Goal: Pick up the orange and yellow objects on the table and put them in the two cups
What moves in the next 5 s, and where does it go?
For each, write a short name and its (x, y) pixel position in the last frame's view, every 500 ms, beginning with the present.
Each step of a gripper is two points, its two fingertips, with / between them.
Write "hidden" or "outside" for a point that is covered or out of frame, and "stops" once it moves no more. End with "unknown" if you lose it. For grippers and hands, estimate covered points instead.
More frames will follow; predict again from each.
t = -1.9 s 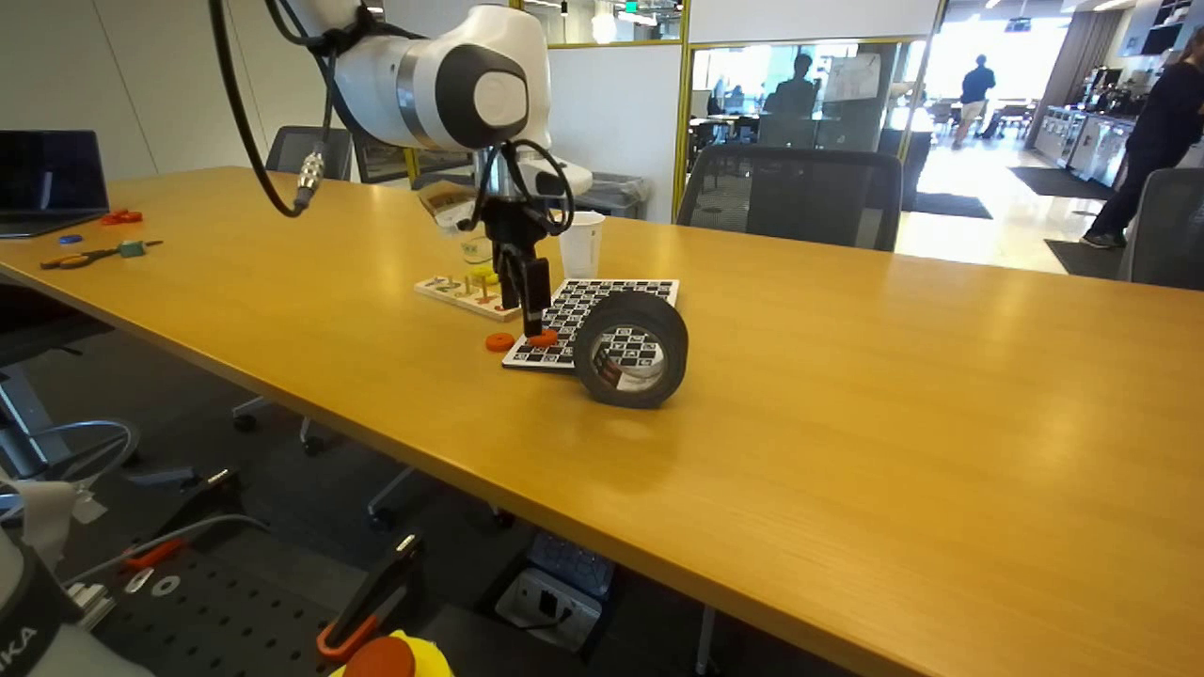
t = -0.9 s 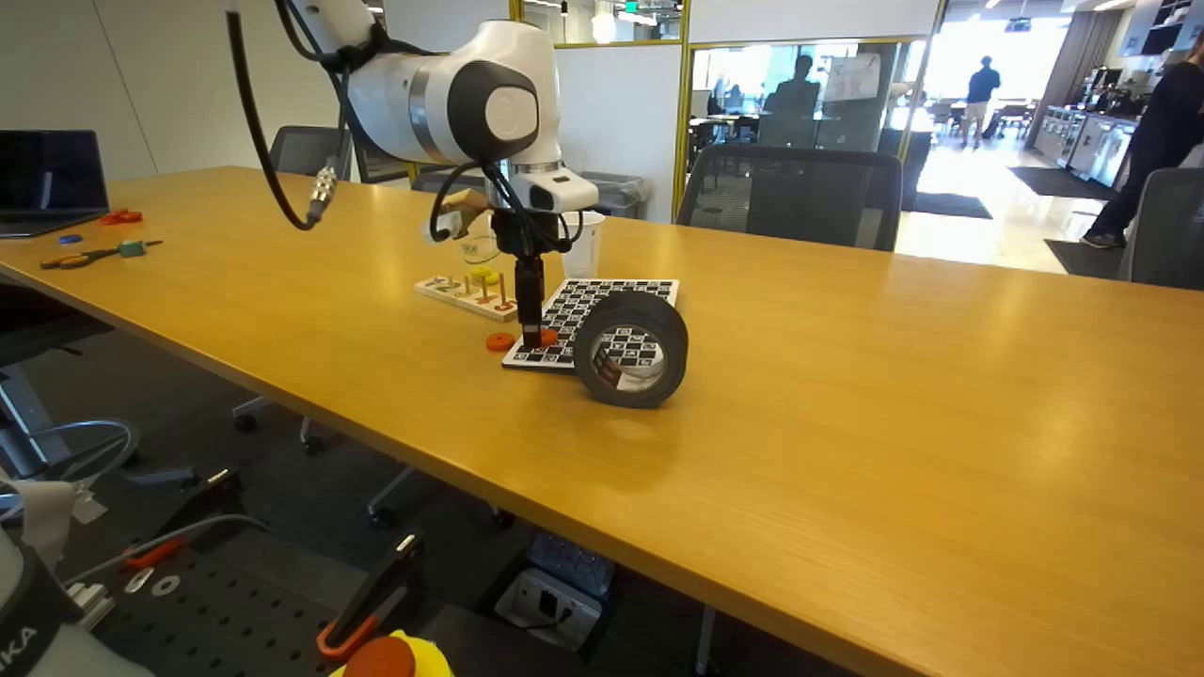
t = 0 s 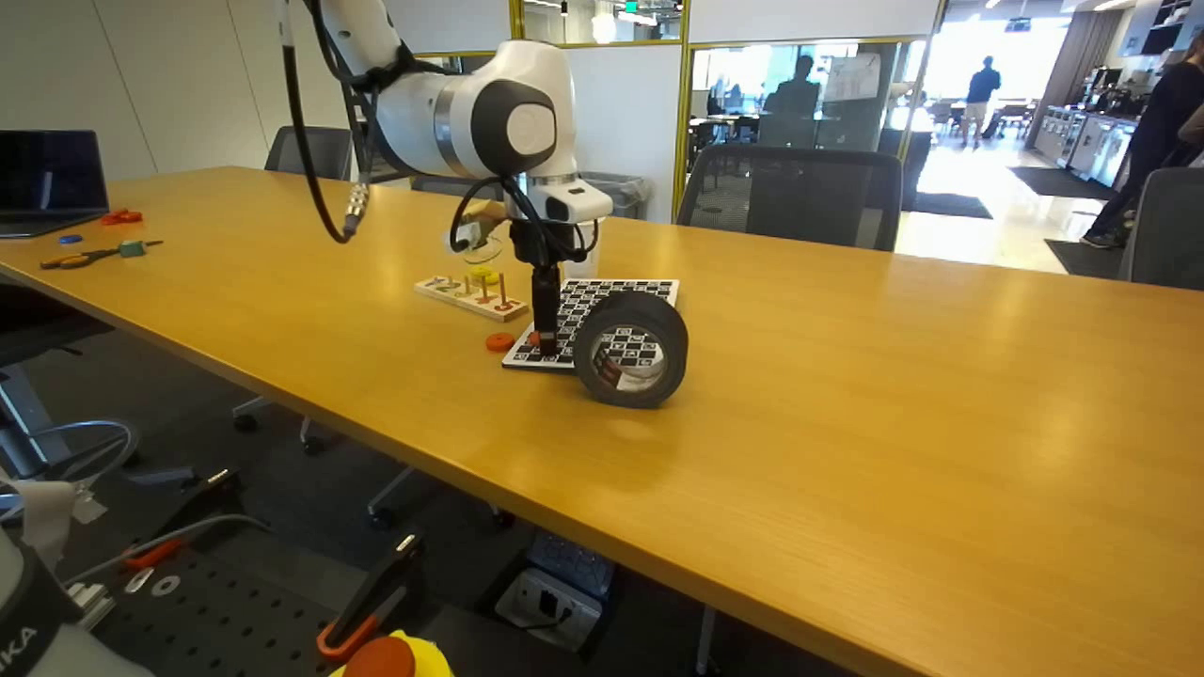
orange disc: (544, 338) (542, 337) (542, 333) (555, 301) (575, 244) (587, 214) (592, 207) (589, 207) hidden hidden hidden
gripper: (549, 353)/(550, 327) (550, 343)/(550, 331) (546, 344)/(545, 332) (564, 312)/(561, 302) (587, 246)/(582, 236) (598, 214)/(590, 206) (604, 210)/(594, 202) (597, 212)/(587, 205) (597, 215)/(575, 203) (597, 219)/(563, 207) (545, 236)/(516, 215)

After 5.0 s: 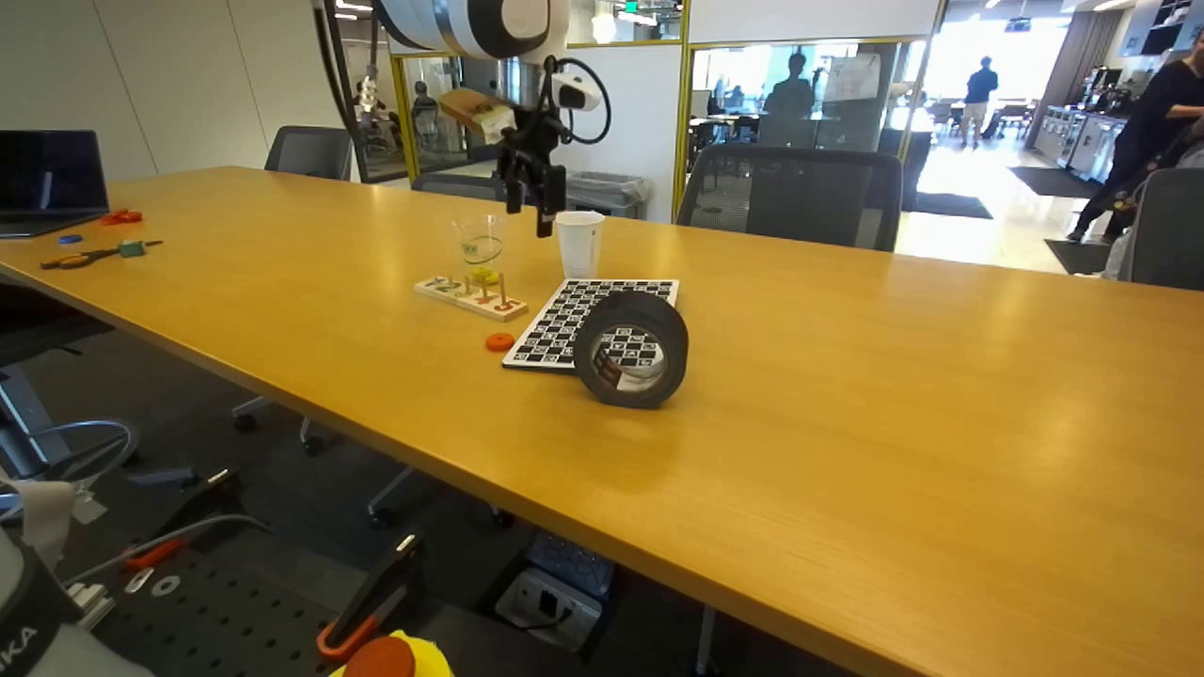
orange disc: (500, 342) (500, 342) (500, 342) (500, 342) (500, 342) (500, 342) (500, 342) (501, 341) (504, 333) (519, 305) (534, 278)
gripper: (545, 236)/(516, 215) (479, 295)/(473, 266) (467, 335)/(482, 304) (478, 350)/(490, 320) (486, 354)/(494, 323) (488, 361)/(494, 329) (490, 359)/(495, 327) (494, 357)/(499, 326) (500, 349)/(502, 333) (503, 343)/(504, 330) (525, 307)/(524, 295)

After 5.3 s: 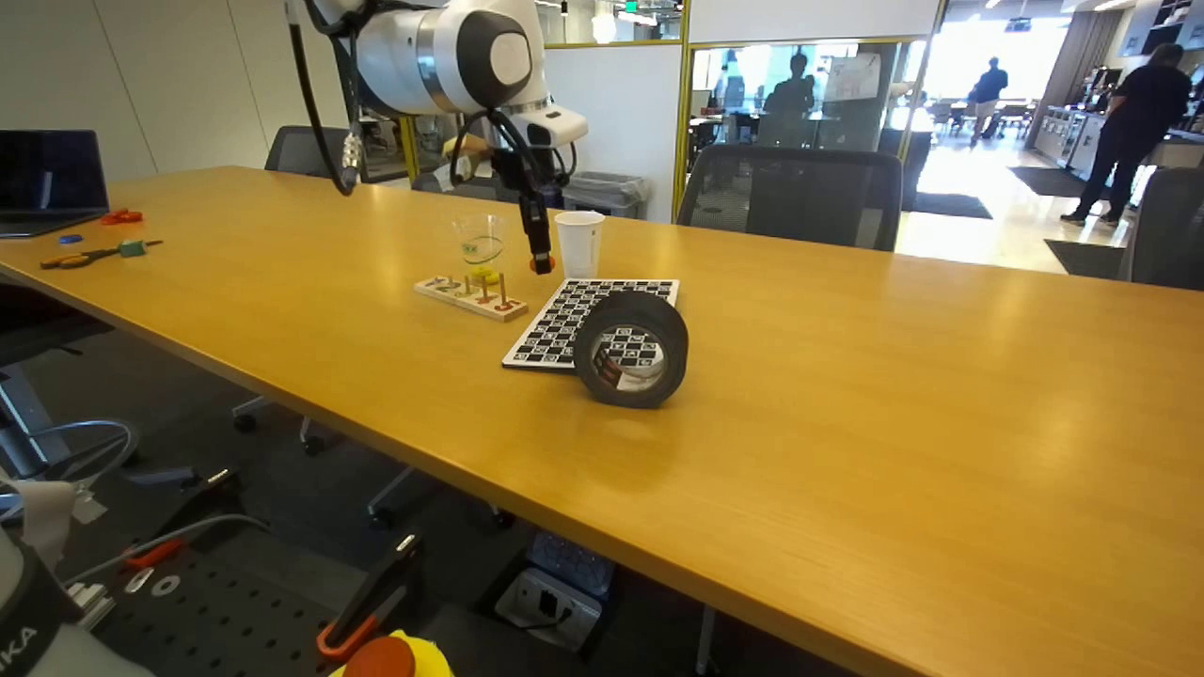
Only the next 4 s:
orange disc: (542, 263) (567, 221) (583, 207) hidden hidden hidden hidden hidden hidden
gripper: (544, 274)/(540, 263) (571, 228)/(565, 218) (589, 213)/(581, 205) (591, 215)/(581, 207) (593, 217)/(574, 205) (589, 196)/(558, 185) (544, 168)/(496, 164) (478, 163)/(416, 164) (441, 166)/(371, 168)

